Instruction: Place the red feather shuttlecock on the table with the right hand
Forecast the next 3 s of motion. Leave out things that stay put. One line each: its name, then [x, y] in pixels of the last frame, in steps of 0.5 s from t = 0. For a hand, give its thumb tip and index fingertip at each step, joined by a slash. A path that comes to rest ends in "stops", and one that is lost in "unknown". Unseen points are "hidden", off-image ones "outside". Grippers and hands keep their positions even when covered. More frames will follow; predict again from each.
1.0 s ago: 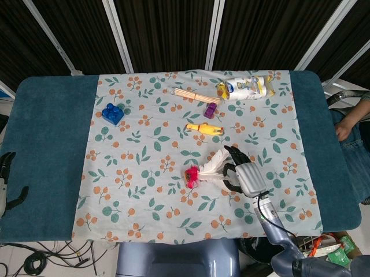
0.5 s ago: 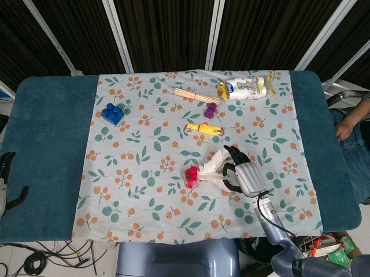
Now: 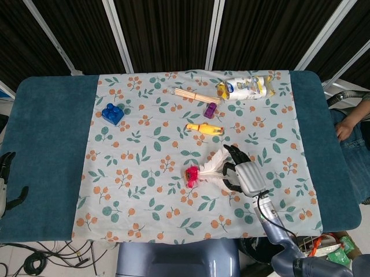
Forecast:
red shuttlecock with white feathers: [208, 171] [210, 165] [215, 163] [222, 167] [219, 171] stops
right robot hand: [224, 179]/[224, 174] [223, 174]/[223, 169] [221, 167]/[221, 163] [219, 161]/[219, 158] [213, 164]/[203, 144] [220, 162]/[208, 132] [275, 171]/[275, 135]

